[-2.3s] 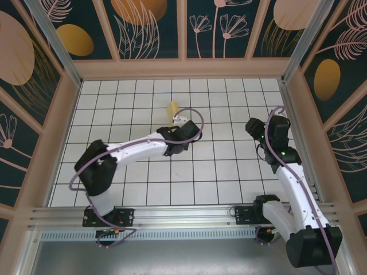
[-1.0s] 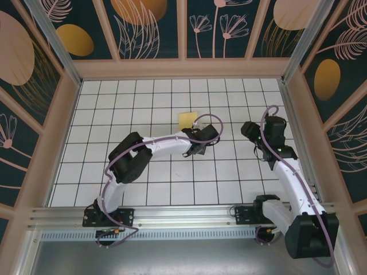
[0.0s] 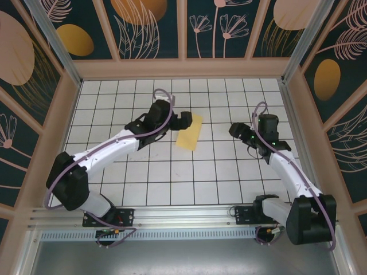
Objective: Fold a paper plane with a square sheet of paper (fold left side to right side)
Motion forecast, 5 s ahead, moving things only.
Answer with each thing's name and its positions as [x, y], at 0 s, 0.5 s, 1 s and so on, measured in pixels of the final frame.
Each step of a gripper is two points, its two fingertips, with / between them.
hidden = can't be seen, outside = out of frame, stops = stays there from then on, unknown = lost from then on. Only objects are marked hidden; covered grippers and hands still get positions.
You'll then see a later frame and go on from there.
yellow sheet of paper: [189, 131] [189, 131] [189, 131] [187, 134] [186, 140] [187, 142] [188, 143] [189, 144] [191, 145] stops
robot's left gripper: [169, 116]/[188, 116] [165, 127]/[180, 124] [177, 129]/[187, 127] [180, 132]/[180, 132] [180, 139]/[180, 139] [182, 141]/[182, 141] [182, 141]/[183, 141] [182, 142]/[183, 141] [170, 133]/[177, 129] [189, 130]/[194, 129] [190, 134]/[194, 132]
robot's right gripper: [232, 129]/[243, 135] [206, 127]/[215, 132] [201, 123]/[209, 127] [201, 127]/[210, 129] [188, 156]/[197, 149] [182, 164]/[189, 152] [180, 156]/[184, 149] [183, 154]/[183, 154] [187, 158]/[187, 158] stops

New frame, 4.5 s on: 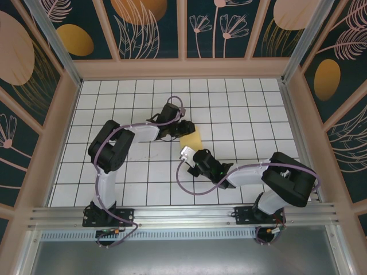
robot's left gripper: [190, 131]/[194, 130] [190, 134]/[194, 133] [190, 134]/[194, 133] [190, 134]/[194, 133] [190, 134]/[194, 133] [190, 134]/[194, 133] [190, 134]/[194, 133] [190, 134]/[194, 133] [181, 128]/[187, 127] [186, 139]/[190, 138] [187, 146]/[191, 145]
robot's right gripper: [188, 158]/[188, 158] [189, 156]/[190, 156] [195, 151]/[195, 151] [197, 147]/[197, 147] stops

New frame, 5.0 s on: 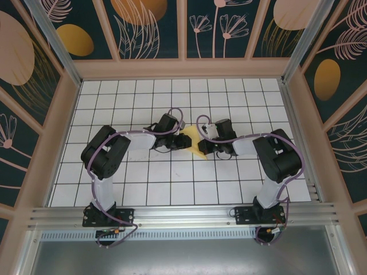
robot's left gripper: [187, 146]/[191, 145] [186, 146]/[190, 146] [187, 146]/[190, 145] [187, 146]/[190, 145] [187, 146]/[190, 145] [187, 146]/[190, 145] [186, 142]/[191, 141] [191, 147]/[193, 147] [197, 155]/[198, 155] stops
robot's right gripper: [198, 147]/[198, 147] [199, 146]/[199, 146] [198, 144]/[201, 144] [195, 157]/[198, 156] [196, 157]/[199, 157] [201, 159]/[201, 159] stops

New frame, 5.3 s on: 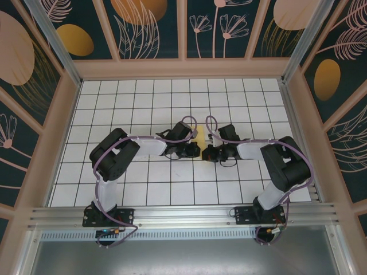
robot's left gripper: [197, 154]/[199, 154] [189, 144]/[190, 144] [179, 137]/[182, 137] [197, 143]/[199, 144] [196, 145]/[198, 146] [196, 145]/[198, 145] [196, 145]/[198, 145] [195, 144]/[200, 145] [183, 131]/[192, 131] [184, 142]/[193, 141] [186, 140]/[195, 138]
robot's right gripper: [202, 158]/[203, 159] [203, 158]/[203, 158] [204, 157]/[204, 157] [204, 157]/[204, 157] [206, 157]/[206, 157] [205, 157]/[206, 157] [207, 158]/[207, 158] [214, 160]/[215, 160] [209, 143]/[213, 144] stops

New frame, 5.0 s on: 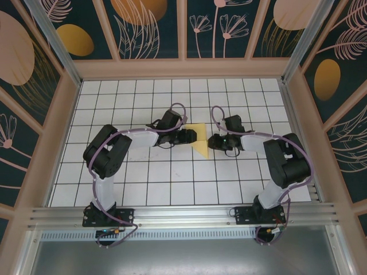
robot's left gripper: [186, 140]/[195, 138] [183, 138]/[193, 136] [185, 140]/[194, 138] [189, 141]/[194, 139] [190, 140]/[194, 138] [190, 138]/[194, 137] [191, 135]/[196, 134] [192, 134]/[197, 132] [189, 133]/[197, 131] [183, 131]/[192, 128] [189, 137]/[195, 134]
robot's right gripper: [209, 144]/[213, 145] [204, 139]/[210, 139] [205, 142]/[210, 142] [206, 141]/[211, 141] [197, 141]/[205, 139] [197, 147]/[205, 145] [196, 149]/[206, 145] [199, 149]/[207, 146] [202, 150]/[206, 149] [205, 147]/[207, 147] [204, 148]/[205, 147]

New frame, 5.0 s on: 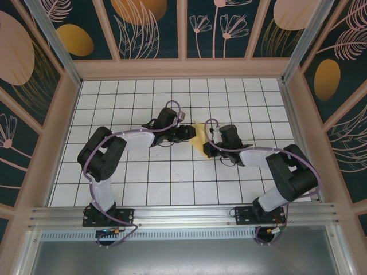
robot's left gripper: [189, 137]/[196, 135] [195, 139]/[202, 136] stops
robot's right gripper: [204, 148]/[205, 147] [204, 147]/[205, 147] [204, 146]/[206, 146] [205, 146]/[206, 146] [205, 145]/[207, 145] [205, 144]/[209, 145] [211, 136]/[215, 137] [208, 133]/[211, 134] [208, 133]/[208, 133] stops

